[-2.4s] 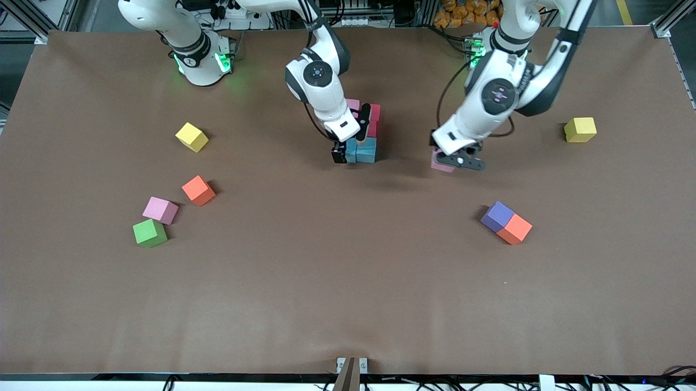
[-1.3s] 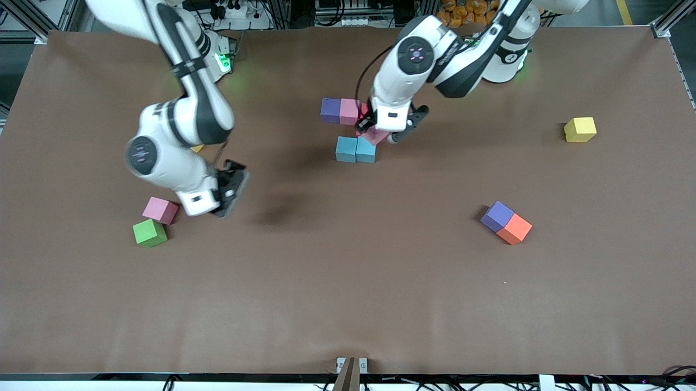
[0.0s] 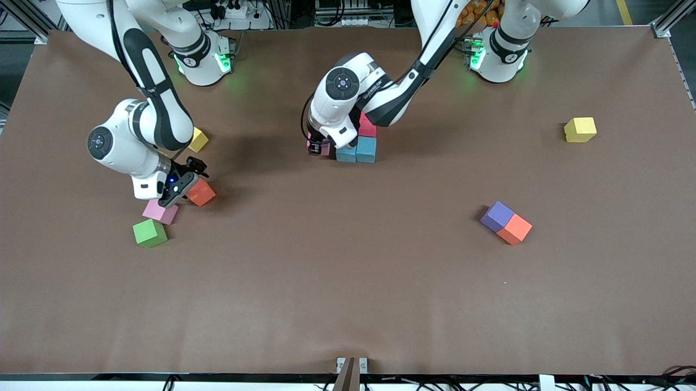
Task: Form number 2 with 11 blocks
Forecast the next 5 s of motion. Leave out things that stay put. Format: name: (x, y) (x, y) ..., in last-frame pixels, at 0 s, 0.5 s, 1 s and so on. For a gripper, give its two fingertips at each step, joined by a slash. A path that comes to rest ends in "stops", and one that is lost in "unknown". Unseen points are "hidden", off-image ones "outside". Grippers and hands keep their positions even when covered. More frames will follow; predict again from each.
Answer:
orange block: (199, 191) (199, 193) (201, 197) (211, 198) (231, 196) (251, 193) (266, 189) (275, 186) (280, 183) (288, 179) (292, 177)
robot's right gripper: (186, 195)/(206, 176) (185, 196)/(205, 178) (191, 199)/(204, 188) (197, 206)/(210, 196) (224, 201)/(238, 193) (240, 195)/(255, 189) (259, 188)/(274, 183) (264, 185)/(279, 181) (270, 181)/(286, 178) (279, 177)/(294, 175) (282, 176)/(297, 174)

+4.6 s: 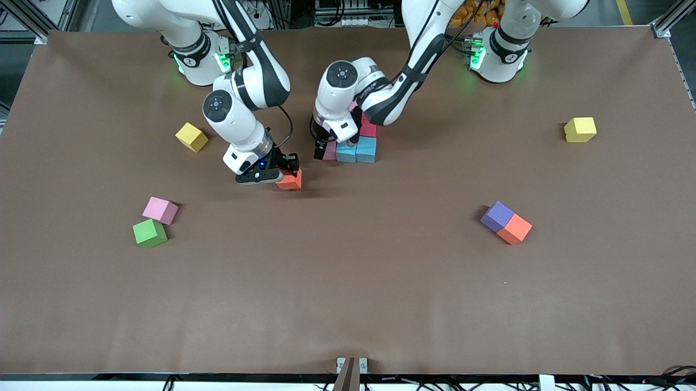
orange block: (289, 178) (293, 177) (304, 174) (318, 172) (322, 170) stops
robot's left gripper: (317, 156)/(320, 133) (315, 147)/(324, 123) (340, 169)/(352, 145) (379, 186)/(395, 161) (427, 203)/(441, 175) (470, 212)/(484, 185) (481, 215)/(498, 190) (489, 222)/(505, 198) stops
robot's right gripper: (280, 176)/(295, 174) (284, 175)/(299, 174) (295, 172)/(310, 171) (309, 170)/(324, 170) (312, 168)/(327, 168) (314, 167)/(329, 167) (316, 166)/(331, 165) (311, 164)/(334, 164) (298, 170)/(325, 172) (254, 190)/(281, 190) (203, 206)/(230, 200)

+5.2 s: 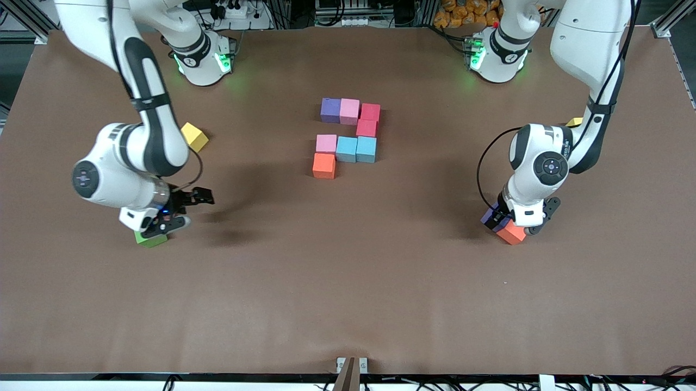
purple block: (497, 216) (495, 217) (450, 220) (400, 215) (355, 205) (336, 197) (326, 192) (324, 189) stops
green block: (150, 232) (150, 232) (150, 232) (152, 235) (154, 238) (154, 242) (154, 244) (153, 248) (151, 252) (152, 263) (160, 261)
robot's left gripper: (490, 224)/(506, 203) (486, 221)/(498, 210) (448, 226)/(463, 218) (381, 212)/(397, 205) (345, 205)/(362, 201) (324, 197)/(341, 194) (321, 189)/(337, 187) (318, 187)/(335, 186) stops
robot's right gripper: (187, 210)/(213, 201) (148, 211)/(174, 202) (120, 219)/(148, 212) (123, 232)/(150, 226) (134, 237)/(160, 231) (134, 243)/(161, 236) (131, 246)/(158, 236) (136, 245)/(157, 237) (141, 249)/(156, 242) (141, 264)/(157, 257) (148, 262)/(164, 255)

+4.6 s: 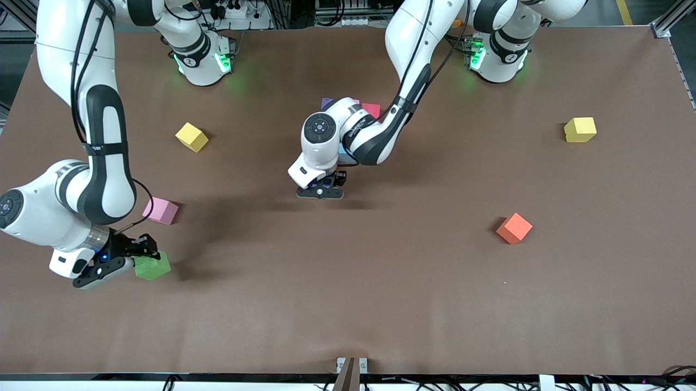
green block: (152, 265) (161, 261) (166, 257) (171, 253) (178, 249) (197, 242) (231, 231) (286, 210) (331, 189) (348, 180) (348, 181)
robot's left gripper: (313, 186)/(330, 186) (314, 186)/(331, 187) (313, 185)/(329, 186) (312, 185)/(331, 186) (307, 184)/(335, 185) (312, 187)/(342, 187) (358, 204)/(391, 200) (443, 223)/(476, 217) (491, 234)/(520, 223) (497, 236)/(517, 217) (511, 237)/(529, 217)
robot's right gripper: (142, 265)/(158, 257) (151, 260)/(167, 253) (162, 253)/(178, 247) (163, 252)/(178, 245) (168, 248)/(183, 242) (181, 244)/(196, 238) (223, 231)/(238, 222) (274, 211)/(288, 200) (327, 188)/(338, 175) (343, 181)/(348, 167) (344, 187)/(346, 172)

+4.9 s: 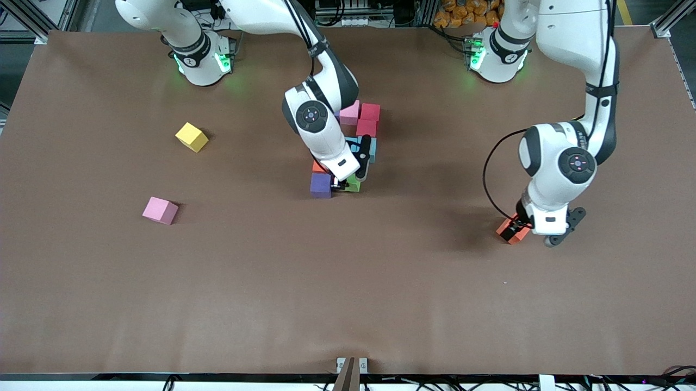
orange block: (514, 228) (514, 228) (514, 228) (513, 228) (511, 232) (511, 240) (503, 243) (493, 237) (463, 224) (422, 213) (398, 207)
robot's left gripper: (506, 237)/(525, 216) (513, 237)/(531, 217) (513, 239)/(531, 218) (512, 240)/(530, 220) (501, 240)/(518, 224) (502, 246)/(516, 236) (496, 243)/(516, 238) (482, 236)/(504, 235) (445, 223)/(466, 225) (413, 207)/(430, 218) (393, 197)/(403, 213)
robot's right gripper: (346, 185)/(348, 170) (340, 191)/(342, 176) (341, 190)/(342, 176) (341, 190)/(342, 176) (338, 190)/(340, 176) (337, 193)/(341, 171) (340, 192)/(344, 165) (304, 193)/(314, 164) (210, 213)/(234, 189) (108, 201)/(142, 194) (49, 173)/(85, 167)

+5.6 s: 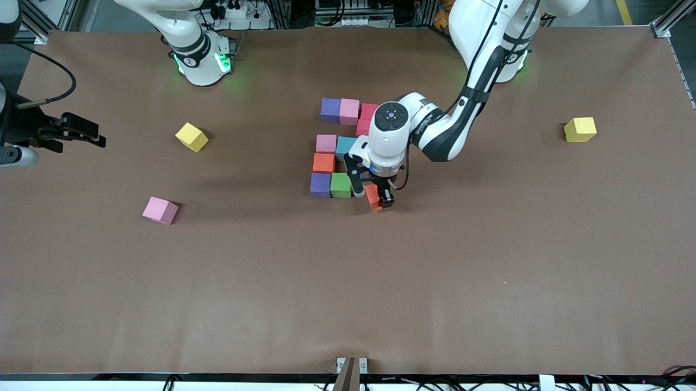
orange block: (377, 197) (370, 190) (366, 186) stops
robot's left gripper: (376, 189)/(381, 204) (369, 182)/(373, 197) (366, 178)/(369, 193) (364, 176)/(366, 191) (363, 176)/(365, 191) (361, 169)/(364, 193) (359, 169)/(362, 193) (358, 166)/(362, 190) (374, 176)/(386, 202) (413, 192)/(439, 216) (476, 205)/(517, 218)
robot's right gripper: (65, 149)/(104, 144) (66, 148)/(105, 143) (65, 148)/(105, 144) (66, 148)/(105, 144) (66, 148)/(105, 144) (66, 149)/(105, 144) (66, 149)/(105, 144) (66, 149)/(105, 144) (63, 157)/(103, 153) stops

